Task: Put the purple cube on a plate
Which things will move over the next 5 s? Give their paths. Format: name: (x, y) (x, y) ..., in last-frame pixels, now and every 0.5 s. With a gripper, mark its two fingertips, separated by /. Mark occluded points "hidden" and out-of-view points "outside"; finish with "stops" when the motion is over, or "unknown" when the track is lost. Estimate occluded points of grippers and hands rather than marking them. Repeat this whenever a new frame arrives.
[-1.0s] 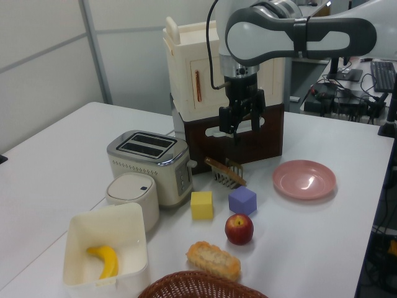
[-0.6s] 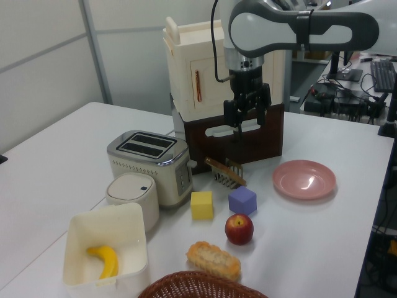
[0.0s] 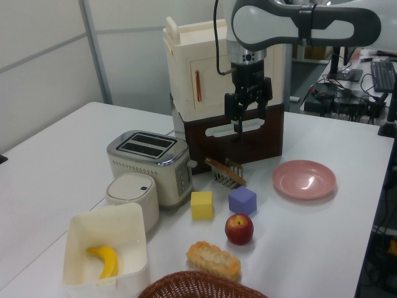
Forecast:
gripper: (261, 119)/(239, 132) (261, 120)/(239, 133) (260, 124)/(238, 137) (251, 151)/(226, 162) (262, 157)/(239, 169) (263, 167)/(242, 182) (262, 177)/(242, 193) (258, 177)/(240, 193) (256, 177)/(237, 193) (253, 185)/(234, 201) (251, 191)/(238, 204)

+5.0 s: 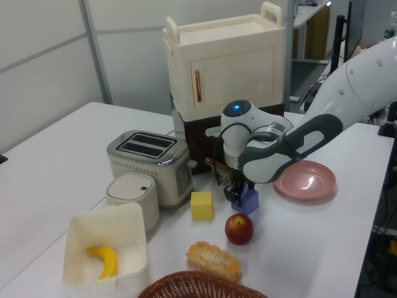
purple cube: (245, 201) (250, 191) (278, 172) (294, 160) (300, 163) (303, 172) stops
gripper: (251, 191)/(238, 204) (255, 183)/(243, 194) (286, 162)/(273, 173) (301, 154)/(288, 164) (307, 156)/(294, 167) (309, 155)/(293, 169) (309, 152)/(290, 169) (283, 126)/(260, 142) (265, 126)/(242, 141) (265, 125)/(244, 140) (263, 121)/(246, 138)

